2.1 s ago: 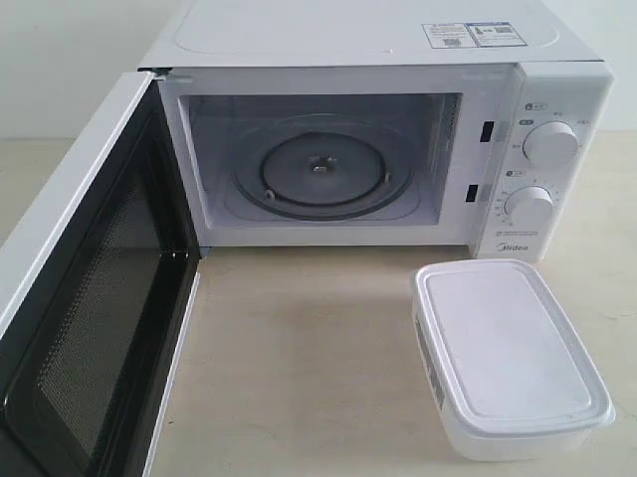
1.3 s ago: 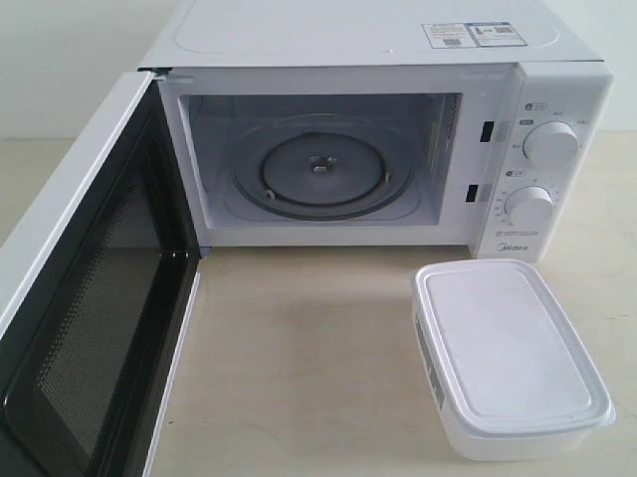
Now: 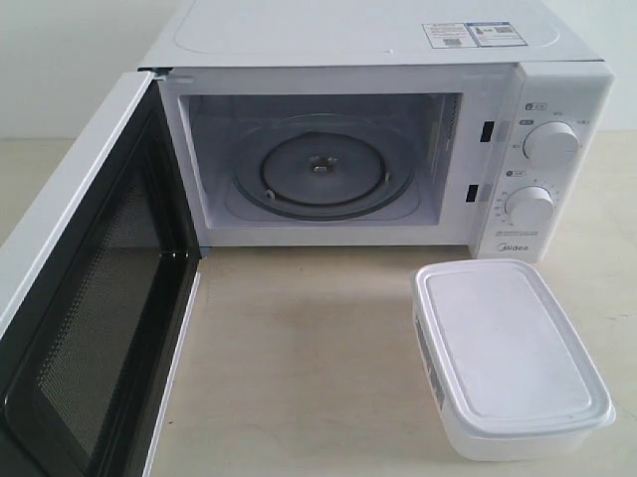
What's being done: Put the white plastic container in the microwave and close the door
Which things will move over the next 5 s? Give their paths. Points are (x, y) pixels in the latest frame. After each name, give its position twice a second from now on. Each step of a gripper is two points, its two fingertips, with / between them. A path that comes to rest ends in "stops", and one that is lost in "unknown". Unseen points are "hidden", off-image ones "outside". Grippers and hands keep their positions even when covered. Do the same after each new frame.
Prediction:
white plastic container: (510, 359) (510, 359) (510, 359) (510, 359) (510, 359) (510, 359) (510, 359) (510, 359) (510, 359) (491, 360) (457, 335)
robot's right gripper: outside outside outside (619, 240)/(619, 240) (597, 251)/(597, 251) (575, 292)/(575, 292) (589, 288)/(589, 288) (552, 307)/(575, 330) (545, 315)/(568, 339) (520, 328)/(540, 344) (519, 326)/(523, 329)

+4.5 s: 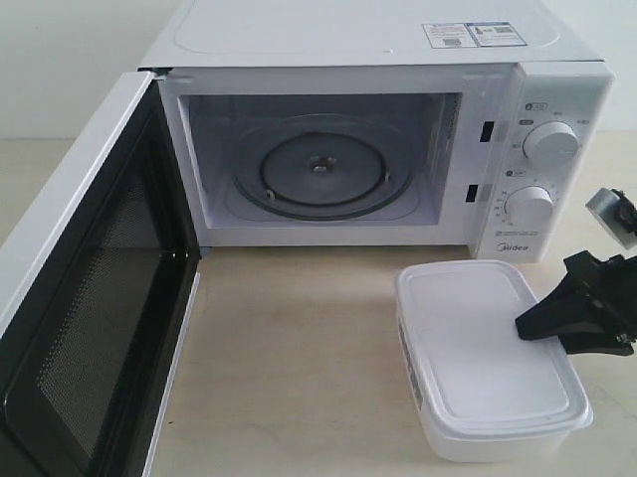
white plastic container: (491, 360) (457, 335) (423, 310) (405, 280) (409, 241) (393, 269) (404, 265) (423, 249) (442, 233) (400, 257) (361, 251)
robot's right gripper: (520, 328)/(540, 344) (519, 326)/(523, 329) (504, 287)/(505, 289) (471, 280)/(472, 282) (508, 244)/(509, 246) (491, 272)/(493, 274) (471, 315)/(474, 317) (529, 249)/(532, 253) (522, 263)/(524, 267) (485, 305)/(487, 309) (416, 285)/(417, 288)

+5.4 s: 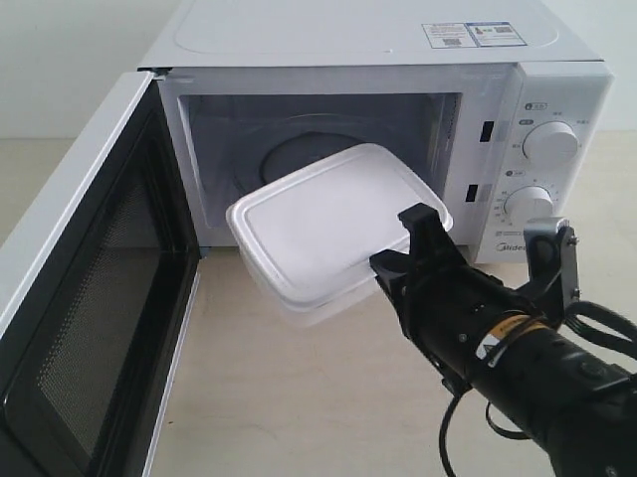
white plastic container: (336, 234) (326, 189) (311, 168) (312, 158) (326, 152) (324, 156) (319, 162) (316, 167) stops
robot's right gripper: (382, 262)/(384, 266) (363, 201)/(364, 204) (334, 193)/(335, 196) (328, 180)/(329, 184) (342, 167)/(343, 171) (340, 168)/(341, 171) (335, 169)/(342, 193) (338, 160)/(348, 194) (314, 201)/(339, 225) (325, 313)/(325, 313) (317, 259)/(318, 259)

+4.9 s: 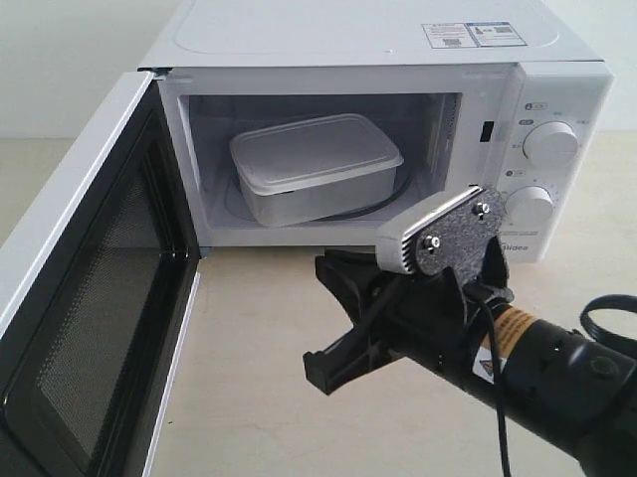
white plastic container: (316, 169) (316, 169) (315, 168) (312, 160) stops
robot's right gripper: (321, 269)/(321, 269) (309, 232)/(309, 232) (280, 216)/(280, 215) (291, 181)/(291, 181) (293, 190)/(293, 190) (314, 248)/(314, 248) (364, 241)/(365, 241) (409, 239)/(410, 239) (446, 331)/(446, 331) (447, 330)/(447, 330) (599, 196)/(599, 196)

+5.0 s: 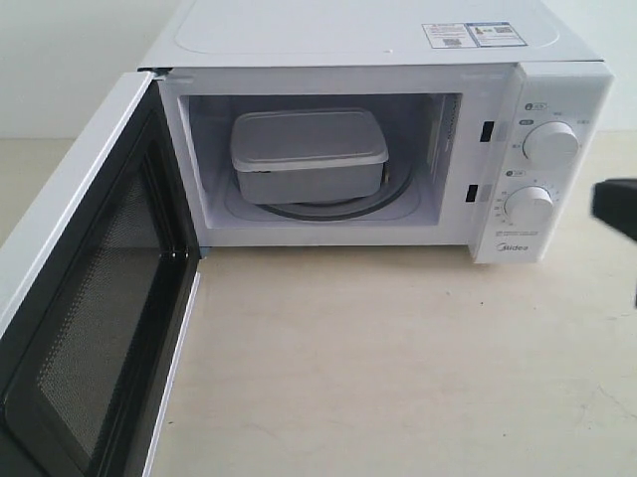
robot's right gripper: (599, 196)/(599, 196) outside outside outside stops

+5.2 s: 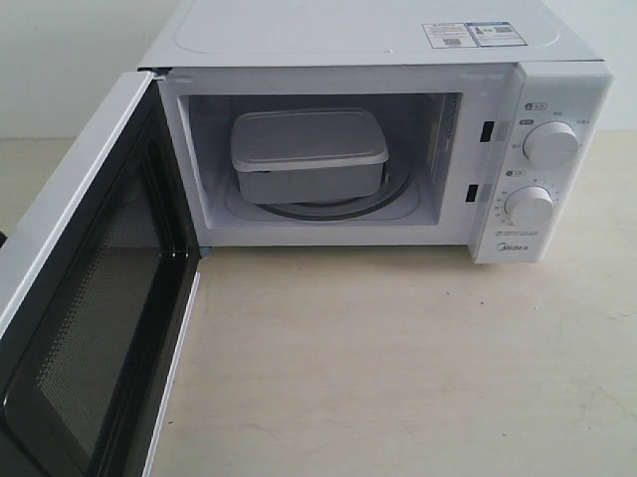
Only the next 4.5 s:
microwave door: (98, 296) (137, 298) (230, 257) (323, 217) (341, 206) (340, 202) stops
robot's left gripper: (12, 249)/(14, 251) (97, 306)/(98, 309) (221, 213)/(224, 217) (229, 171)/(231, 174) (229, 182)/(232, 185) (229, 177)/(232, 180) stops
robot's right gripper: outside outside outside outside outside outside (538, 36)/(538, 36) (390, 248)/(390, 248) (412, 173)/(412, 173) (413, 136)/(413, 136)

